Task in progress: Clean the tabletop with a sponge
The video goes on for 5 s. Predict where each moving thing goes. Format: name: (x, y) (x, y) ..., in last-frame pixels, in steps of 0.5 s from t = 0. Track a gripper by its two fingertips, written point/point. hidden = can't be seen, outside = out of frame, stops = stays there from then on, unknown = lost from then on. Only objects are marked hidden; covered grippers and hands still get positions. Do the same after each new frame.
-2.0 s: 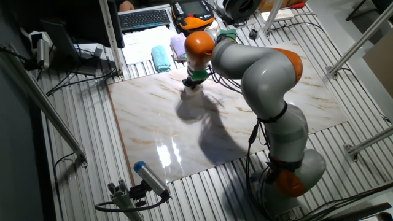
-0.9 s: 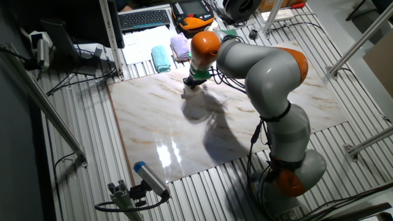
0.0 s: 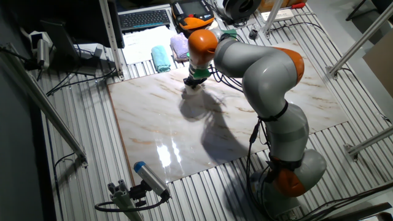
white sponge: (193, 89) (195, 88) (198, 87) (202, 86) (208, 85) (212, 85) (215, 85) (218, 85) (221, 85) (225, 85) (228, 87)
gripper: (192, 86)/(193, 86) (195, 83)/(196, 83) (197, 83)/(197, 83) (201, 83)/(201, 83) (206, 81)/(206, 81) (210, 82)/(211, 81) (214, 81)/(214, 81) (216, 81)/(216, 81) (219, 81)/(219, 81) (222, 82)/(223, 82) (226, 84)/(226, 84)

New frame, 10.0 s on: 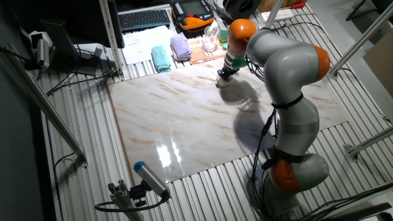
white sponge: (225, 80) (228, 80) (232, 79) (236, 79) (239, 79) (239, 79) (239, 79) (241, 79) (245, 80) (247, 81) (249, 82)
gripper: (224, 77)/(225, 77) (225, 78)/(226, 78) (230, 77)/(230, 77) (235, 77)/(235, 77) (237, 77)/(238, 77) (237, 77)/(238, 77) (238, 77)/(238, 76) (240, 76)/(241, 76) (243, 78)/(243, 77) (245, 77)/(245, 77) (247, 78)/(247, 78)

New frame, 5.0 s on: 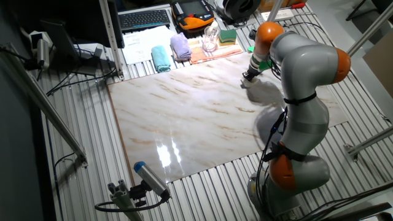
white sponge: (249, 82) (254, 84) (253, 83) (252, 83) (250, 82) (246, 80) (246, 80) (247, 83) (248, 85) (249, 91) (250, 94)
gripper: (248, 79)/(248, 79) (251, 81)/(252, 81) (253, 82)/(253, 82) (251, 81)/(251, 80) (248, 79)/(248, 79) (245, 78)/(246, 78) (244, 77)/(245, 77) (246, 79)/(246, 79) (246, 83)/(247, 83) (247, 89)/(247, 89) (248, 90)/(248, 90)

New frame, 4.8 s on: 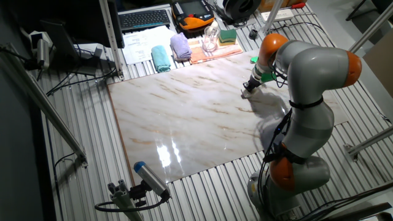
white sponge: (249, 92) (250, 96) (250, 97) (249, 92) (248, 85) (249, 81) stops
gripper: (247, 90)/(248, 89) (248, 92)/(248, 92) (248, 95)/(248, 94) (247, 88)/(248, 88) (246, 82)/(246, 82) (245, 78)/(246, 78) stops

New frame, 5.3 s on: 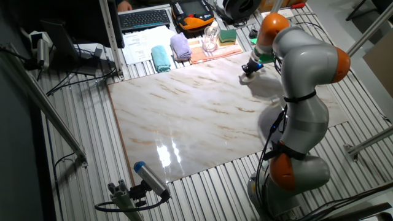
white sponge: (247, 77) (251, 76) (253, 74) (255, 73) (253, 72) (252, 72) (251, 72) (248, 74) (247, 75) (244, 77) (243, 77)

